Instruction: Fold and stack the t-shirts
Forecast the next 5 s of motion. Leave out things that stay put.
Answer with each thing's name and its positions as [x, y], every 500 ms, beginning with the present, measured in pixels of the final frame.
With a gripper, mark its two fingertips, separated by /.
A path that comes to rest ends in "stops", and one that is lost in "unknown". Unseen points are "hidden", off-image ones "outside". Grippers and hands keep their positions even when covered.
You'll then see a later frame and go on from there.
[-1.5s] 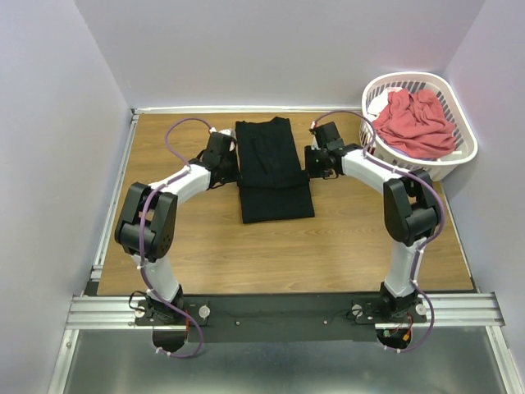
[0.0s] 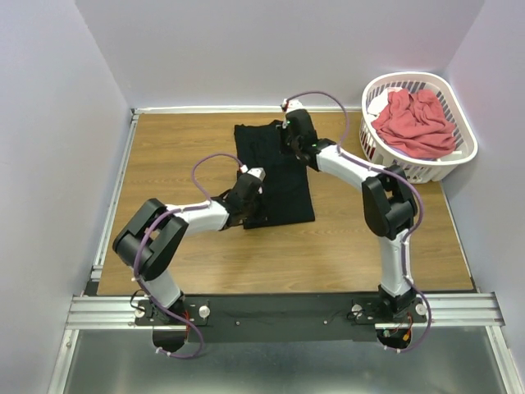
robot's left gripper: [265, 216]/[267, 216] [244, 191]/[245, 191] [250, 182]/[251, 182] [244, 174]/[245, 174] [250, 228]/[251, 228] [240, 223]/[240, 222] [237, 221]/[238, 221] [228, 220]/[239, 217] [224, 223]/[248, 219] [225, 228]/[249, 225] [225, 229]/[249, 227]
robot's right gripper: [279, 143]/[281, 143] [280, 172]/[282, 171] [288, 178]/[289, 179] [292, 172]/[294, 173] [291, 233]/[293, 235] [285, 224]/[287, 226] [261, 227]/[263, 229] [272, 208]/[280, 209] [305, 222]/[321, 223] [304, 230]/[317, 230] [304, 232]/[314, 231]

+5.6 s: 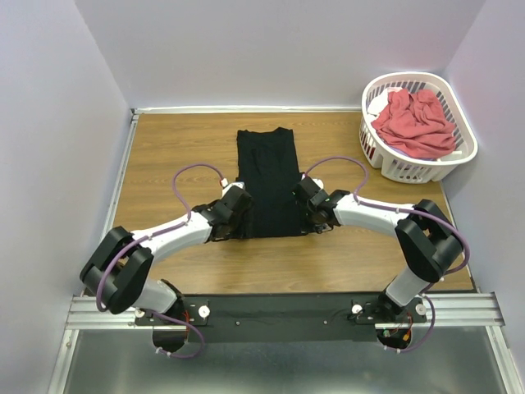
black t-shirt: [270, 185] [270, 185] [270, 185] [271, 208] [276, 232] [272, 204] [268, 192] [277, 211] [286, 228] [286, 220] [283, 190]
robot's left gripper: [229, 233]/[251, 233] [235, 233]/[248, 233] [244, 233]/[247, 233] [251, 261]/[251, 261] [258, 278]/[258, 278] [247, 233]/[247, 233] [245, 217]/[245, 217] [258, 246]/[258, 246] [266, 268]/[266, 268] [252, 229]/[252, 229] [253, 189]/[253, 189]
robot's right gripper: [306, 232]/[306, 232] [306, 231]/[306, 231] [306, 231]/[306, 231] [309, 258]/[309, 258] [320, 264]/[320, 264] [305, 203]/[305, 203] [299, 185]/[299, 185] [316, 220]/[316, 220] [329, 234]/[329, 234] [312, 208]/[312, 208] [317, 179]/[317, 179]

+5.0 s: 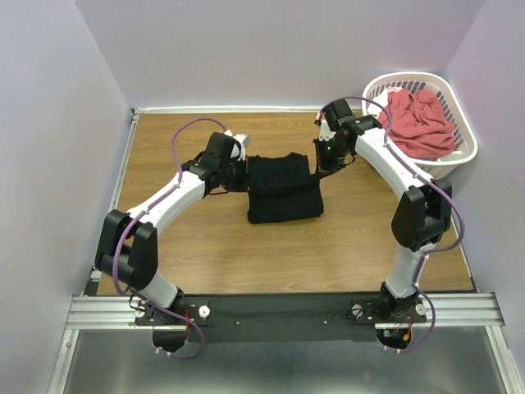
black t-shirt: [283, 188] [280, 181] [281, 236] [284, 235] [287, 234] [285, 234] [286, 233] [283, 232] [277, 230] stops
robot's left gripper: [253, 188]/[253, 188] [250, 198]/[250, 198] [265, 261]/[265, 261] [257, 233]/[257, 233] [257, 233]/[257, 233] [274, 272]/[274, 272] [273, 262]/[273, 262] [244, 231]/[244, 231] [232, 230]/[243, 226] [236, 212]/[244, 210] [248, 224]/[248, 224]
robot's right gripper: [317, 178]/[317, 178] [318, 192]/[318, 192] [337, 239]/[337, 239] [328, 204]/[328, 204] [316, 194]/[316, 194] [335, 221]/[335, 221] [328, 210]/[328, 210] [302, 187]/[302, 187] [291, 184]/[302, 185] [291, 191]/[299, 192] [297, 233]/[302, 237]

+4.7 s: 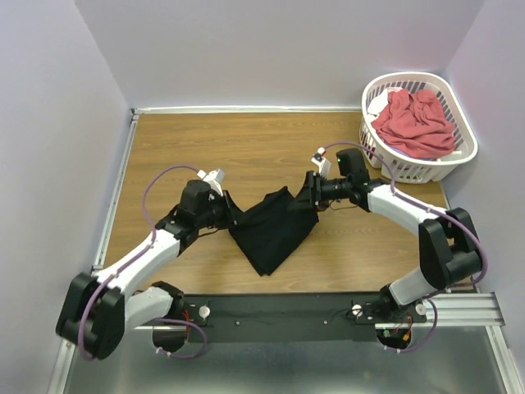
black t-shirt: [275, 230] [281, 229] [280, 227] [278, 224] [274, 218] [275, 219] [277, 222] stops
robot's left gripper: [247, 216]/[248, 216] [254, 213]/[254, 213] [250, 181]/[256, 180] [250, 199]/[253, 198] [254, 185]/[261, 184] [263, 244]/[264, 244] [252, 229]/[255, 228] [237, 219]/[241, 218] [239, 224]/[245, 223] [233, 230]/[246, 227] [233, 235]/[249, 232]
robot's right gripper: [288, 208]/[295, 211] [300, 235]/[304, 238] [294, 193]/[297, 195] [294, 192]/[297, 195] [294, 184]/[297, 187] [298, 233]/[301, 236] [290, 221]/[291, 224] [263, 233]/[265, 237] [267, 223]/[269, 226] [293, 216]/[308, 218] [306, 220]/[325, 220]

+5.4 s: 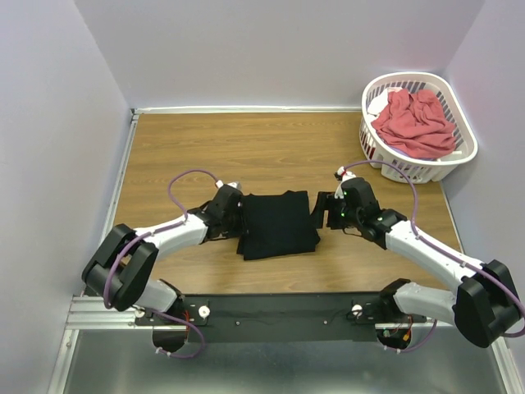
black t-shirt: [276, 226] [246, 204] [194, 167] [166, 151] [166, 151] [166, 151] [165, 148] [162, 136] [159, 127] stops
robot's left gripper: [244, 233]/[250, 232] [216, 203]/[217, 202] [157, 158]/[158, 158] [127, 147]/[142, 140] [157, 174]/[172, 154] [164, 171]/[168, 155] [165, 172]/[168, 160] [162, 150]/[162, 149] [159, 138]/[160, 137] [159, 144]/[163, 134] [158, 142]/[173, 128]
robot's right gripper: [308, 219]/[328, 218] [310, 220]/[329, 218] [304, 218]/[322, 216] [296, 222]/[314, 220] [298, 220]/[317, 216] [301, 222]/[321, 217] [302, 223]/[322, 218] [303, 225]/[323, 219] [303, 227]/[324, 221] [305, 224]/[326, 219] [324, 201]/[351, 200]

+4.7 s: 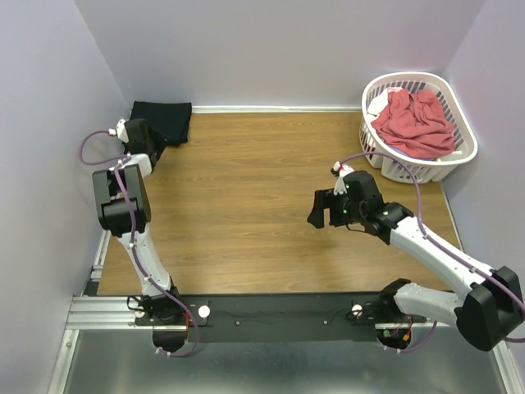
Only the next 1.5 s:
robot's left gripper: [158, 151]/[165, 136] [147, 138]/[170, 128] [130, 175]/[160, 169] [129, 179]/[160, 172]
robot's right gripper: [308, 218]/[331, 214] [342, 192]/[371, 195] [391, 191]/[419, 201] [396, 193]/[424, 203]

